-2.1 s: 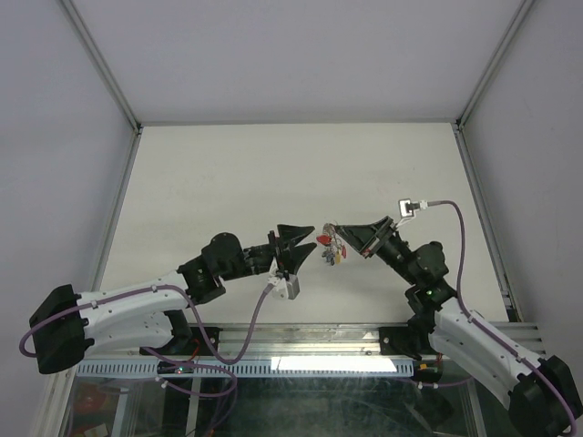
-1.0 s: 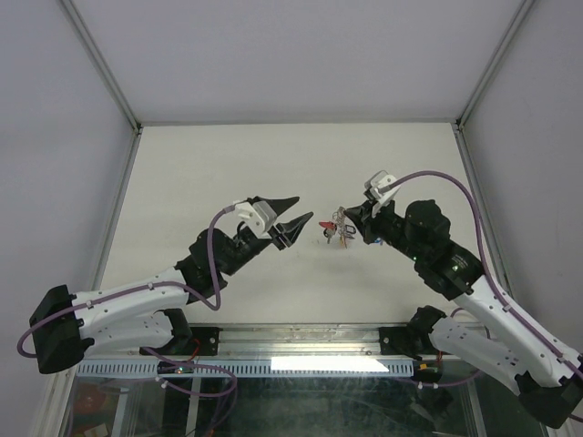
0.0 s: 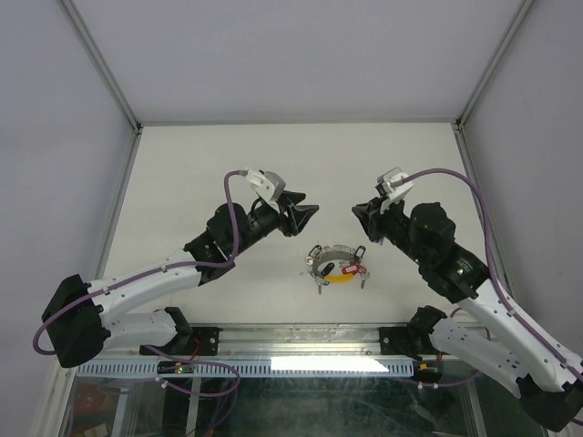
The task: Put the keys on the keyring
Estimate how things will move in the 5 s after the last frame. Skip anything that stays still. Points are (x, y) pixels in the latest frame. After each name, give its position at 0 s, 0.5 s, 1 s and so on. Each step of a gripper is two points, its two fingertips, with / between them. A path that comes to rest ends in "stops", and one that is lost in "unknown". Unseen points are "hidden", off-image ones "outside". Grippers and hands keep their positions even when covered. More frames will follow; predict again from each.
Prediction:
large metal keyring with tagged keys: (337, 265) (337, 265) (337, 265) (337, 265) (337, 265) (336, 262) (333, 248) (332, 235) (326, 224) (324, 230) (323, 241)
robot's left gripper: (307, 196)/(318, 206) (294, 213)/(311, 220) (300, 250)/(316, 258) (301, 253)/(316, 260) (301, 253)/(316, 260) (301, 253)/(316, 260) (300, 221)/(316, 231) (296, 210)/(310, 222) (301, 211)/(313, 224) (298, 208)/(310, 221) (296, 221)/(304, 237)
robot's right gripper: (353, 207)/(355, 206) (351, 229)/(360, 228) (353, 248)/(360, 248) (352, 247)/(356, 248) (351, 247)/(354, 247) (351, 248)/(351, 248) (345, 222)/(345, 222) (343, 210)/(343, 210) (348, 202)/(348, 202) (339, 210)/(339, 210) (327, 226)/(327, 226)

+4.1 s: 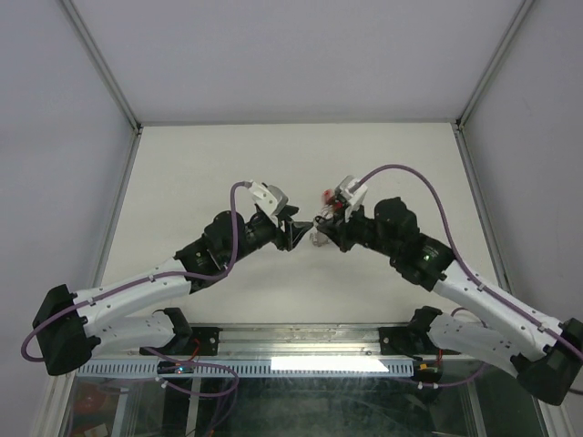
large metal keyring with tagged keys: (324, 221) (324, 233) (323, 244) (322, 255) (322, 263) stops
robot's left gripper: (300, 210)/(312, 223) (298, 211)/(309, 225) (298, 223)/(303, 235) (308, 231)/(311, 242) (314, 241)/(316, 249) (318, 242)/(319, 251) (320, 243)/(320, 250) (322, 244)/(322, 246) (324, 261)/(323, 262) (328, 267)/(327, 268) (329, 264)/(328, 265)
robot's right gripper: (322, 222)/(322, 222) (338, 211)/(338, 211) (324, 232)/(324, 232) (320, 243)/(320, 243) (320, 245)/(320, 245) (319, 243)/(319, 243) (318, 243)/(318, 243) (320, 245)/(320, 241) (354, 221)/(361, 210) (365, 224)/(373, 215) (361, 231)/(368, 221)

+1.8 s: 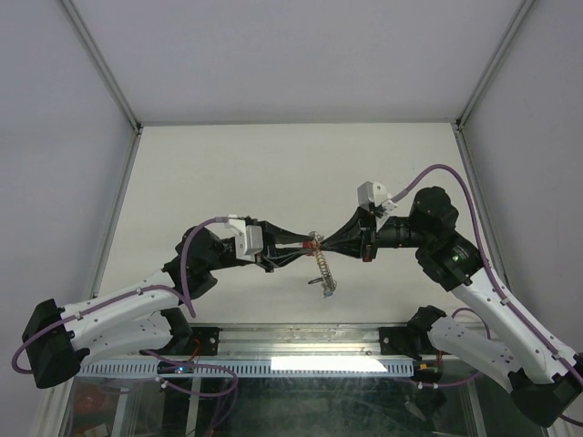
robot's left gripper: (314, 239)/(315, 248) (316, 242)/(318, 251) (319, 242)/(320, 250) (322, 245)/(322, 246) (321, 257)/(321, 259) (327, 264)/(326, 266) (329, 267)/(328, 268) (325, 259)/(324, 260) (320, 253)/(319, 254) (313, 228)/(313, 229) (294, 223)/(295, 224)
robot's right gripper: (320, 245)/(320, 245) (320, 243)/(320, 243) (319, 243)/(319, 243) (319, 243)/(319, 243) (343, 229)/(347, 217) (363, 223)/(370, 214) (364, 227)/(372, 218) (349, 245)/(356, 232) (337, 248)/(340, 237) (326, 248)/(327, 239) (310, 246)/(311, 237)

